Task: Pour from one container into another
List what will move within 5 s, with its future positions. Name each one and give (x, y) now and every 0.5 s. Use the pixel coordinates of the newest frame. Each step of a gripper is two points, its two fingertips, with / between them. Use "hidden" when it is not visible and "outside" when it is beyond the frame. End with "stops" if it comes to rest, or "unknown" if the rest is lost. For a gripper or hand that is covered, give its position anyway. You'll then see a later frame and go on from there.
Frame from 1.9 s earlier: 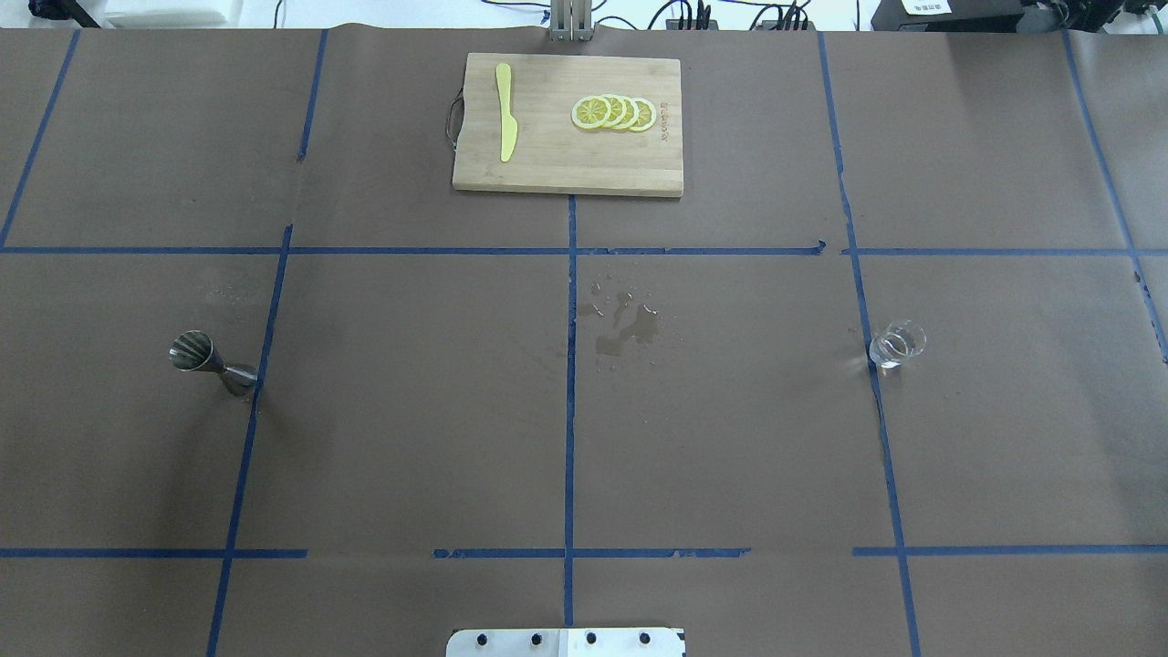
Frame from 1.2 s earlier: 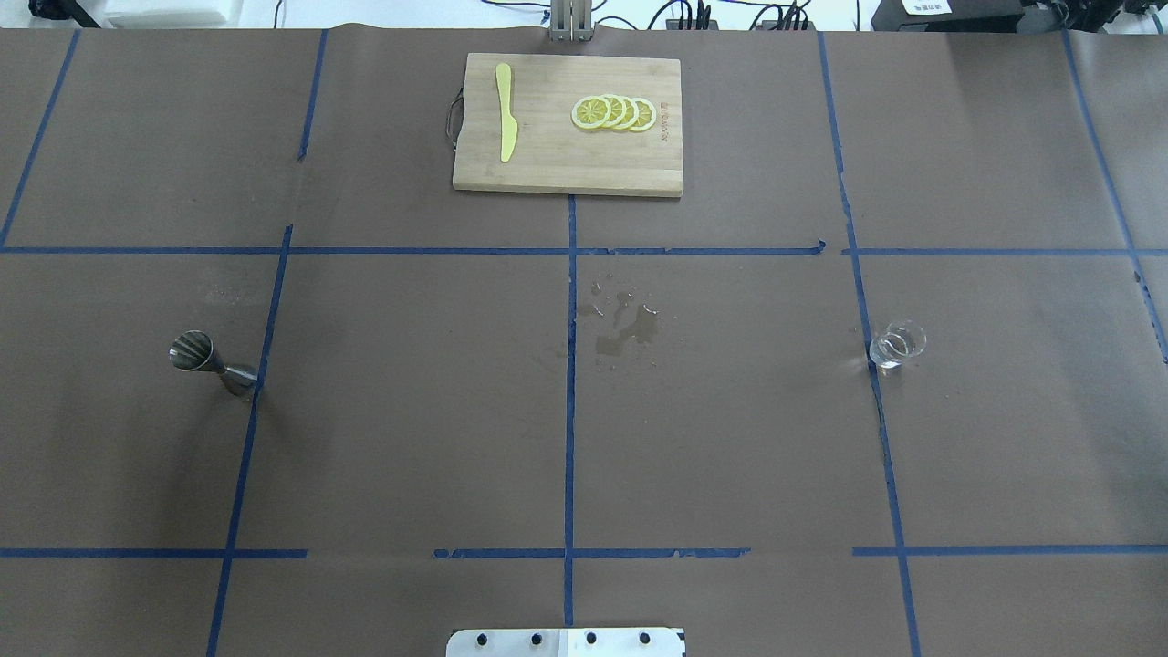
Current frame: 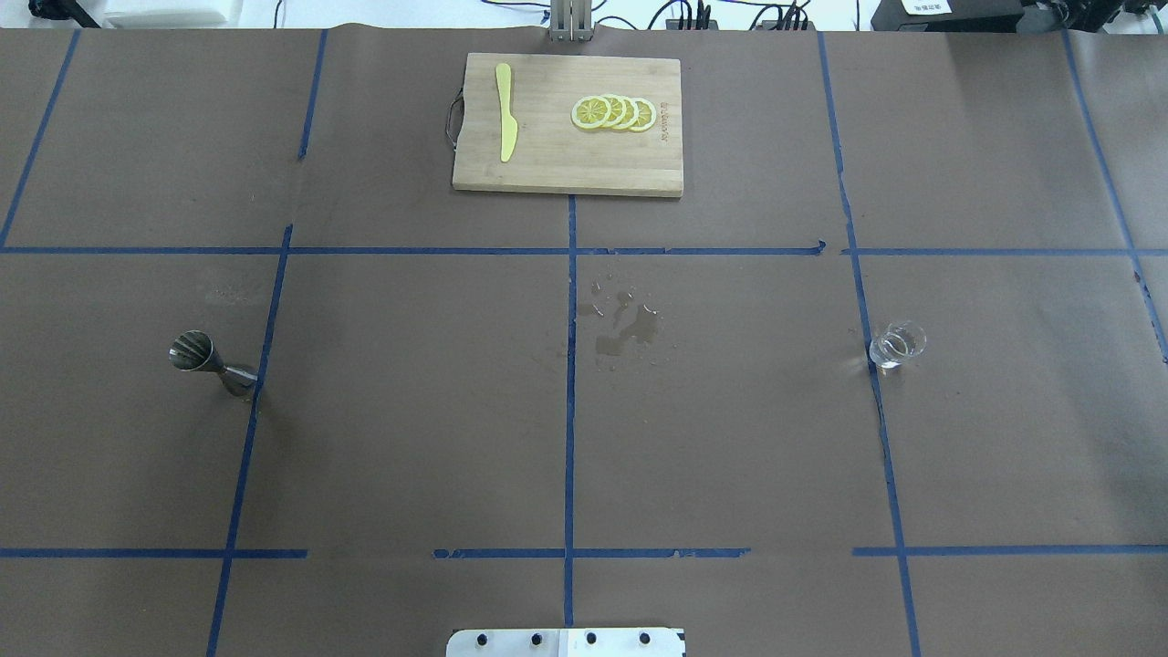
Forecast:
robot's left gripper: outside outside/(38, 149) (54, 198)/(131, 205) (65, 253)/(148, 256) (130, 300)/(207, 306) (163, 319)/(237, 324) (167, 337)/(239, 341) (177, 351)/(246, 357) (183, 355)/(244, 359) (197, 354)/(248, 359) (209, 353)/(243, 356)

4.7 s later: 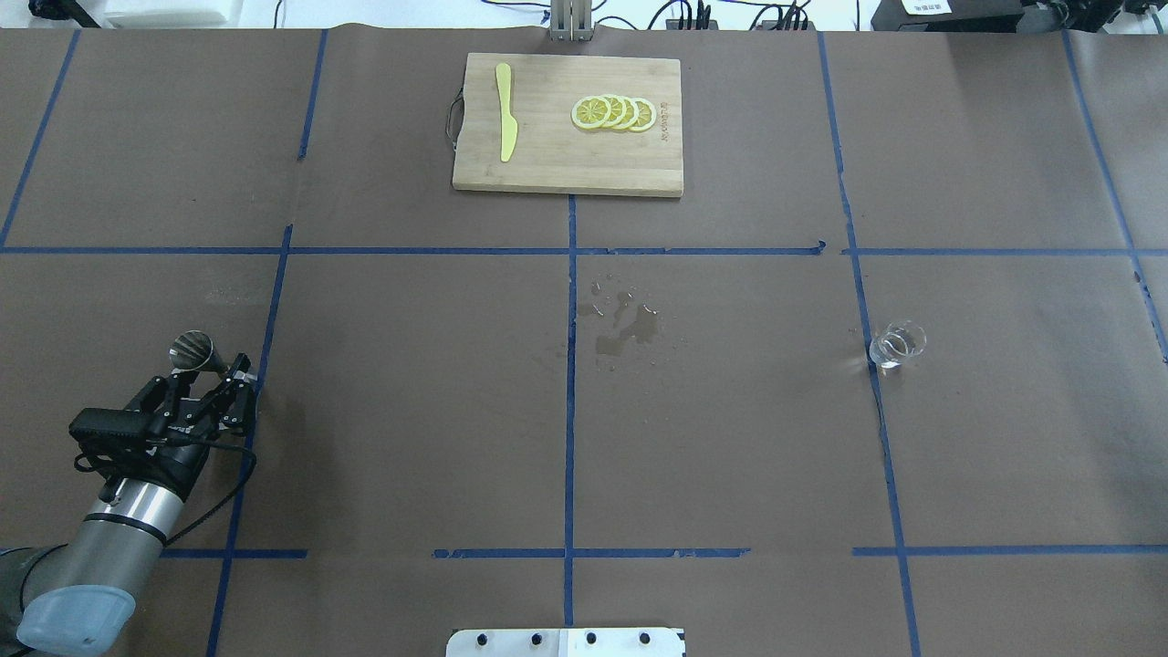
steel jigger: (214, 363) (210, 358) (217, 355) (225, 352) (254, 337) (316, 304) (461, 258) (522, 253) (573, 252) stops
robot's left gripper: (201, 355)/(248, 358) (219, 352)/(234, 353) (213, 347)/(228, 348) (217, 342)/(232, 347) (268, 335)/(279, 347) (347, 303)/(351, 319) (484, 263)/(487, 280) (562, 257)/(565, 274) (583, 257)/(586, 274) stops
robot's right gripper: outside outside outside outside outside outside outside (1130, 192)/outside (1010, 245)/(1082, 247) (916, 299)/(992, 309) (876, 321)/(951, 335)

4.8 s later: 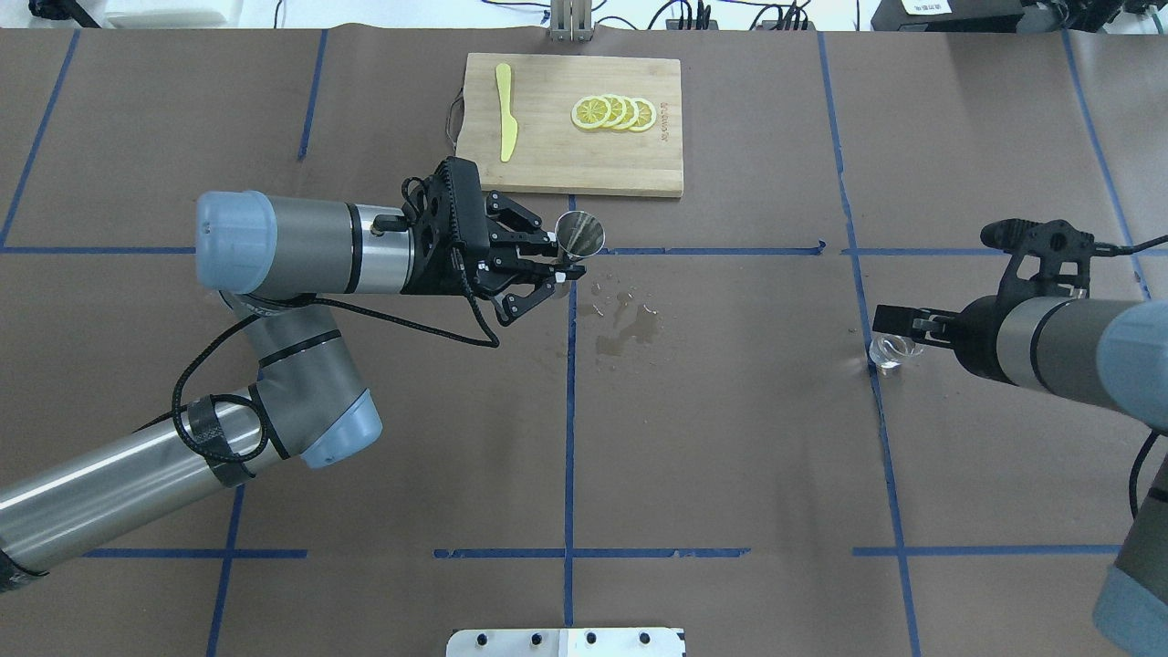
robot's right gripper: (883, 318)/(957, 332) (871, 322)/(946, 335) (878, 335)/(950, 340) (887, 347)/(958, 349) (874, 350)/(942, 353) (864, 352)/(931, 354) (858, 349)/(925, 350) (862, 336)/(930, 337) (859, 328)/(918, 329) (870, 323)/(906, 324) (867, 307)/(904, 307)

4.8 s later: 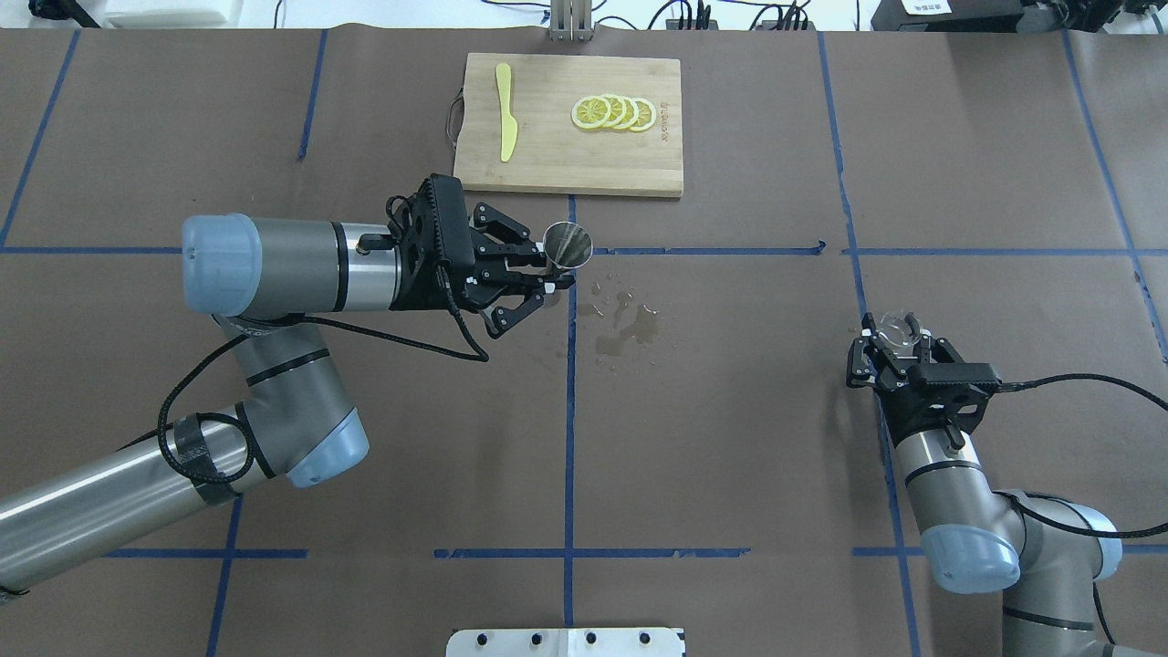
steel jigger: (562, 259) (557, 261) (555, 263) (553, 265) (555, 269) (558, 279) (562, 286) stops
small clear glass cup: (891, 338) (896, 310) (879, 294) (840, 269) (765, 235) (686, 195) (663, 184) (655, 187) (645, 192) (632, 202) (626, 214)
robot's left gripper: (572, 263)/(575, 281) (567, 265)/(571, 283) (564, 266)/(568, 284) (563, 267)/(566, 285) (564, 273)/(567, 290) (567, 283)/(571, 300) (570, 290)/(573, 307) stops
robot's right gripper: (868, 315)/(904, 316) (870, 287)/(908, 287) (849, 272)/(887, 268) (809, 254)/(849, 247) (737, 220)/(783, 209) (656, 187)/(705, 172) (635, 176)/(684, 156) (638, 185)/(683, 161) (626, 191)/(668, 162) (618, 201)/(658, 172) (613, 216)/(651, 185)

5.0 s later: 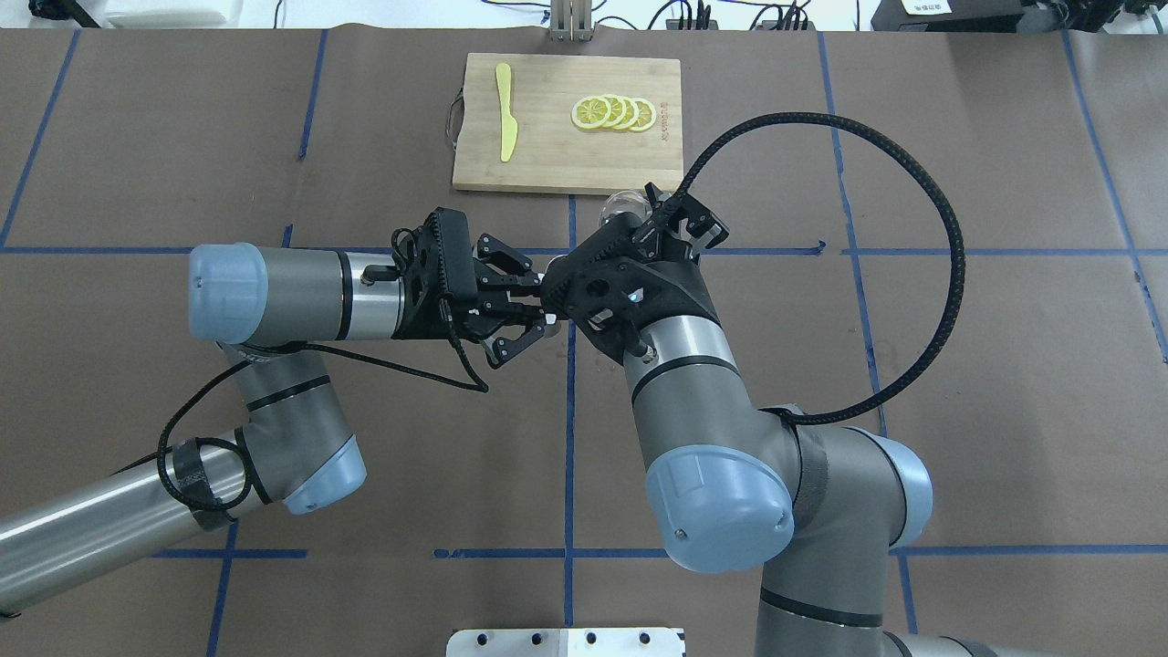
small clear glass cup: (626, 214) (618, 222) (604, 227) (601, 231) (603, 229) (599, 224) stops
robot's right gripper: (613, 215)/(651, 185) (608, 226)/(645, 195) (595, 226)/(631, 193) (594, 232)/(627, 198) (601, 225)/(630, 189) (603, 217)/(628, 179) stops

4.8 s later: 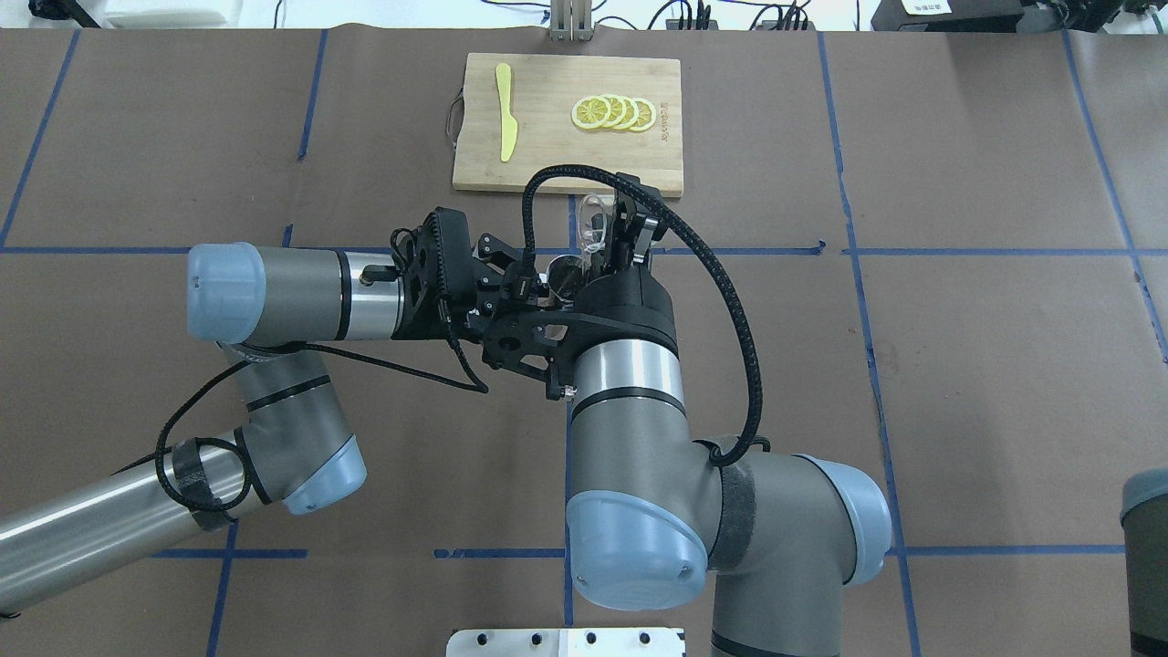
small clear glass cup: (599, 221) (597, 211) (596, 200) (619, 191) (666, 182) (746, 215) (845, 271) (886, 309) (892, 330) (890, 339) (890, 346)
robot's right gripper: (608, 212)/(626, 172) (599, 206)/(617, 165) (596, 195)/(620, 154) (586, 182)/(626, 144) (626, 171)/(676, 146) (707, 203)/(755, 190) (812, 258)/(853, 252) (864, 293)/(903, 288) (866, 317)/(902, 312) (863, 327)/(899, 322) (865, 332)/(900, 327)

